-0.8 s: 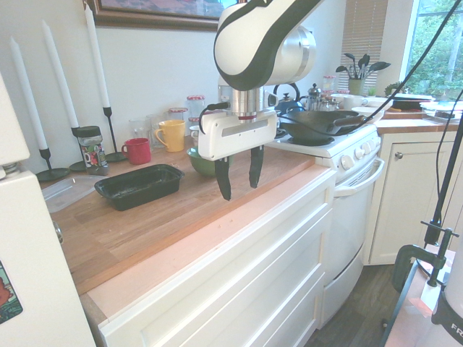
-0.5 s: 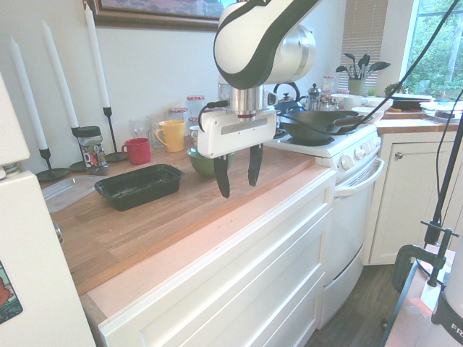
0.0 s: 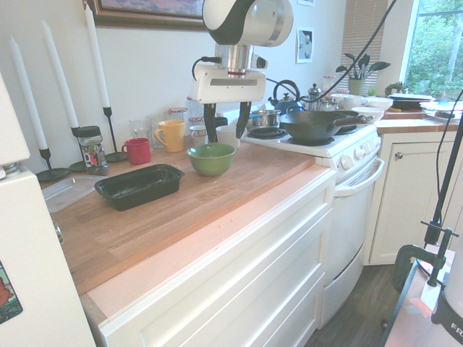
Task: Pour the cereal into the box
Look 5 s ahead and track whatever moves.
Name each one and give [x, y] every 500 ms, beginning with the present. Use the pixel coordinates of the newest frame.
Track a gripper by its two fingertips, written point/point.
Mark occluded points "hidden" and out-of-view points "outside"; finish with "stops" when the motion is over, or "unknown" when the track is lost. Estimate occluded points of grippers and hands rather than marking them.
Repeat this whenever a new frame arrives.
green bowl: [211, 159] [211, 159] [211, 159] [211, 159] [210, 156] [207, 145] [204, 134] [184, 131] [166, 134] [161, 131] [152, 133]
tan cereal pieces: hidden hidden hidden hidden hidden hidden hidden [175, 145] [169, 146] [163, 142] [151, 156]
robot gripper: [213, 142]/[238, 139] [221, 147]/[245, 147] [220, 154]/[241, 155] [220, 161]/[237, 163] [220, 161]/[234, 164] [220, 147]/[231, 150] [220, 133]/[228, 135] [202, 128]/[209, 127] [184, 129]/[190, 124] [174, 121]/[182, 117] [163, 121]/[171, 117]

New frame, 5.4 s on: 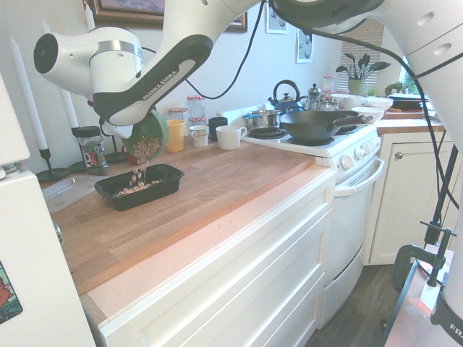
green bowl: [145, 134] [144, 130] [138, 121] [138, 124] [141, 131] [157, 120] [185, 121] [202, 133] [214, 145] [224, 157] [228, 156]
tan cereal pieces: [143, 166] [140, 183] stops
robot gripper: [156, 120]/[163, 117] [152, 115]/[160, 112] [145, 106]/[152, 102] [144, 107]/[151, 103] [145, 114]/[152, 110] [169, 108]/[175, 103] [201, 117]/[209, 114] [218, 131]/[225, 131] [227, 144]/[234, 147] [236, 155]/[242, 162] [240, 155]/[246, 161]

